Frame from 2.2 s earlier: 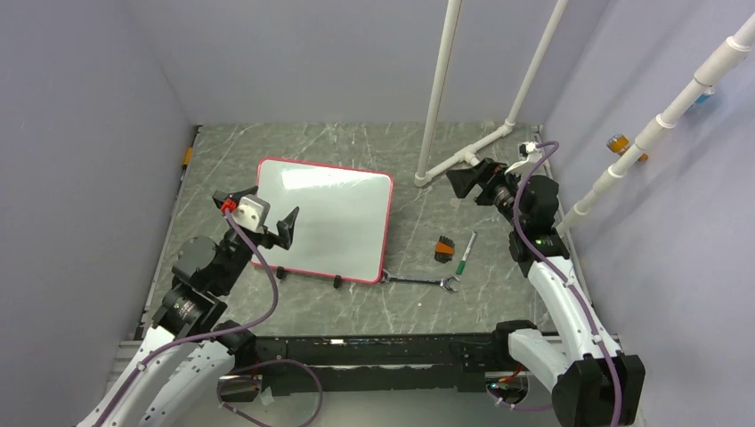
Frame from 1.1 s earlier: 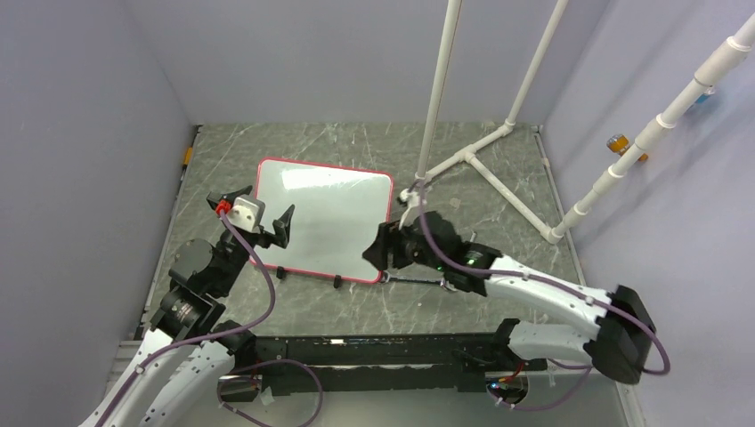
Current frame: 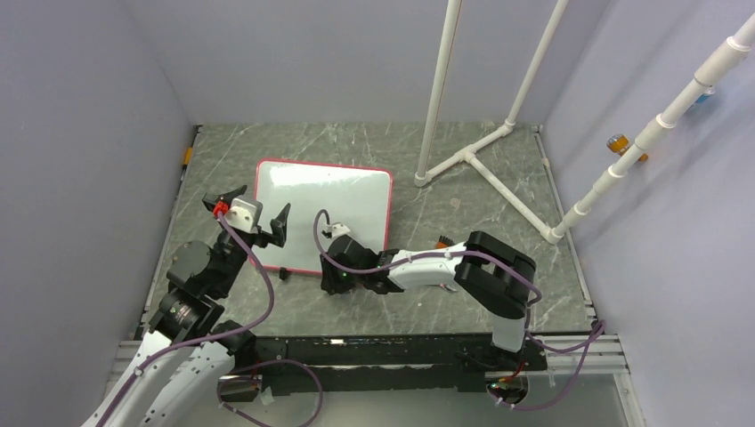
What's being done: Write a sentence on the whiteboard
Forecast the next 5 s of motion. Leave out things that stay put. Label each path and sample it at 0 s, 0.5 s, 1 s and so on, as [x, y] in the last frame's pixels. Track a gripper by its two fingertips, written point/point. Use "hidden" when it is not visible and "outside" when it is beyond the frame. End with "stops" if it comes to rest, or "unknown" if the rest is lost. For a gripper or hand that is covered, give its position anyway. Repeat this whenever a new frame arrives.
white marker: hidden hidden hidden [467, 250] [467, 250] [467, 250] [467, 250] [465, 219] [458, 192] [455, 175] [455, 170]
green marker cap: hidden hidden [460, 269] hidden [460, 269] [460, 268] [460, 268] [455, 235] [444, 208] [439, 191] [438, 188]
robot's left gripper: [249, 186]/[289, 202] [249, 186]/[289, 202] [251, 186]/[291, 202] [252, 186]/[291, 203] [252, 186]/[291, 204] [253, 186]/[292, 205] [256, 187]/[294, 206] [287, 187]/[318, 209] [350, 193]/[366, 217] [400, 190]/[412, 215] [424, 189]/[435, 214]
robot's right gripper: [322, 285]/[329, 282] [344, 271]/[351, 269] [369, 259]/[379, 256] [388, 249]/[423, 246] [456, 234]/[483, 246] [465, 250]/[480, 257] [470, 250]/[471, 250] [469, 216]/[470, 217] [460, 188]/[460, 189] [455, 173]/[456, 174] [457, 168]/[457, 169]

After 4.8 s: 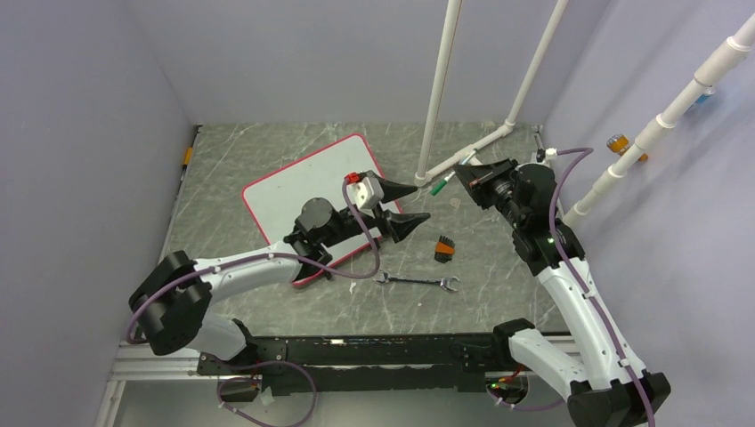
white marker: [455, 170] [454, 171] [454, 171] [454, 170] [442, 159] [425, 144] [393, 148] [393, 177] [394, 179] stops
green marker cap: [439, 188] [437, 189] [436, 188] [435, 185] [420, 175] [401, 161] [365, 160] [359, 182] stops
robot's left gripper: [418, 189]/[430, 214] [428, 183]/[438, 200] [434, 179]/[443, 191] [436, 178]/[442, 185] [439, 181]/[440, 183] [407, 160]/[409, 162] [368, 160]/[369, 161] [363, 180]/[364, 182] [366, 184]/[367, 186] stops
robot's right gripper: [458, 168]/[458, 169] [456, 169]/[456, 170] [455, 170]/[455, 171] [455, 169]/[455, 170] [455, 169]/[455, 171] [435, 168]/[451, 182] [418, 174]/[434, 169] [413, 186]/[412, 164] [390, 190]/[387, 176] [387, 185]/[385, 177] [381, 187]/[380, 182]

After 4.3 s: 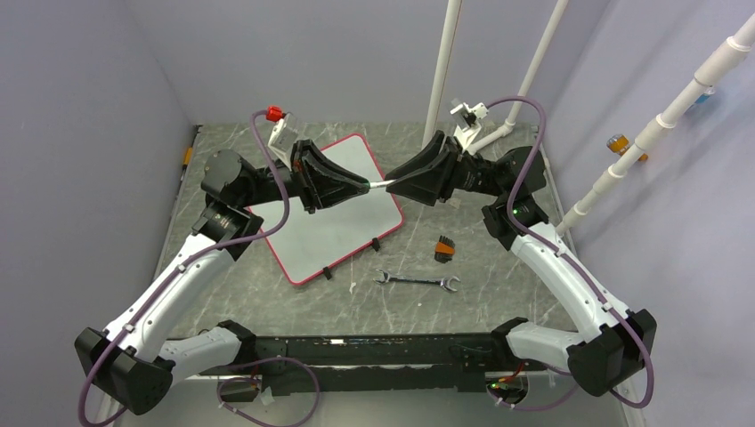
white marker: [395, 182] [395, 184] [394, 186] [394, 189] [399, 192] [408, 188] [423, 181] [431, 179] [434, 181] stops
green marker cap: [361, 186] [360, 187] [359, 188] [359, 190] hidden hidden hidden hidden hidden hidden [361, 289]
robot's left gripper: [367, 185]/[367, 187] [367, 188]/[367, 189] [366, 188]/[366, 189] [364, 189]/[365, 190] [364, 197]/[364, 198] [343, 192]/[344, 193] [357, 254]/[358, 256] [366, 277]/[367, 279] [367, 283]/[369, 285] [365, 281]/[371, 287] [357, 253]/[374, 271]
robot's right gripper: [387, 185]/[385, 176] [382, 186]/[381, 181] [380, 186]/[380, 182] [380, 187]/[380, 184] [386, 196]/[385, 194] [406, 190]/[406, 187] [422, 175]/[424, 174] [428, 176]/[430, 175] stops

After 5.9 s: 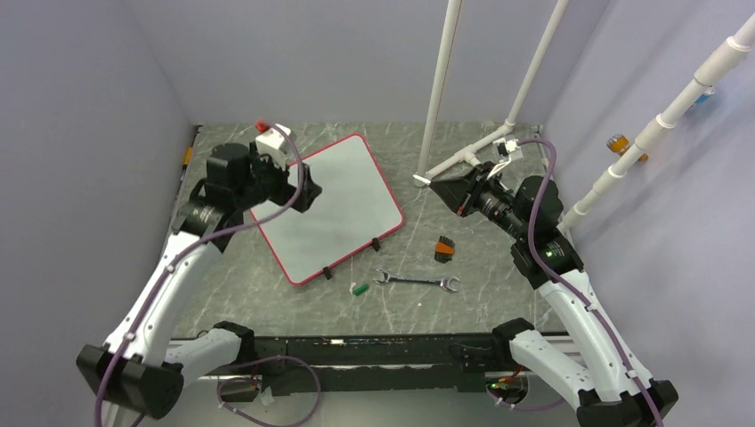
red-framed whiteboard: [324, 208] [324, 208] [324, 208] [324, 208] [324, 208] [326, 209] [330, 209] [334, 207] [337, 206] stops
white marker: [436, 185] [432, 187] [428, 188] [425, 189] [425, 189] [408, 196] [388, 205] [374, 213] [355, 222] [332, 232] [314, 223]
robot's left gripper: [290, 173]/[320, 187] [257, 129]/[282, 132] [270, 143]/[285, 142] [287, 163]/[296, 161] [299, 172]/[305, 170] [307, 174]/[307, 174] [310, 174]/[310, 174] [320, 173]/[320, 173] [325, 172]/[325, 172] stops
robot's right gripper: [433, 182]/[435, 182] [428, 184]/[431, 183] [424, 186]/[426, 185] [421, 186]/[423, 185] [421, 186]/[424, 185] [409, 191]/[411, 190] [379, 203]/[381, 201] [369, 212]/[371, 210] [348, 225]/[350, 222] [322, 231]/[324, 228] [307, 222]/[309, 219]

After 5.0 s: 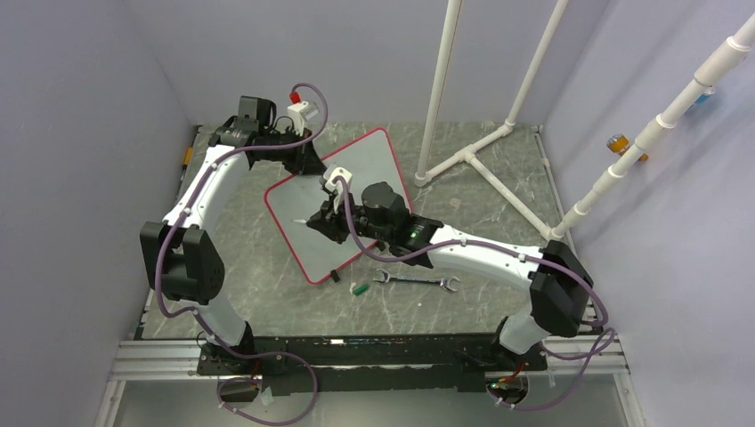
white marker: [315, 224] [306, 213] [304, 213] [306, 217] [307, 209] [310, 208] [315, 218] [317, 230] [309, 227] [308, 216] [319, 207]
robot's right gripper: [307, 223]/[310, 219] [297, 208]/[299, 205] [297, 208]/[300, 205] [302, 215]/[304, 212] [303, 204]/[305, 201] [304, 200]/[306, 197] [310, 214]/[313, 211] [313, 231]/[315, 228] [300, 222]/[302, 219] [301, 217]/[304, 214] [314, 203]/[317, 200]

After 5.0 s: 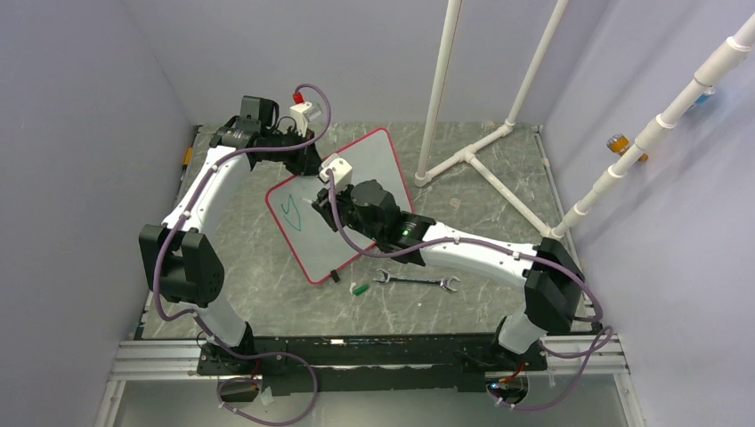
white marker: [320, 206] [318, 205] [318, 213] [320, 214] [322, 206] [318, 203] [336, 205] [336, 198] [331, 196] [329, 199] [335, 209]
robot's right gripper: [314, 203]/[317, 200] [312, 201]/[315, 198] [315, 214]/[317, 211] [317, 213]/[320, 210] [318, 202]/[321, 199] [313, 200]/[316, 197] [329, 209]/[332, 207] [331, 196]/[334, 194] [321, 191]/[324, 188] [322, 193]/[324, 191] [328, 206]/[331, 204]

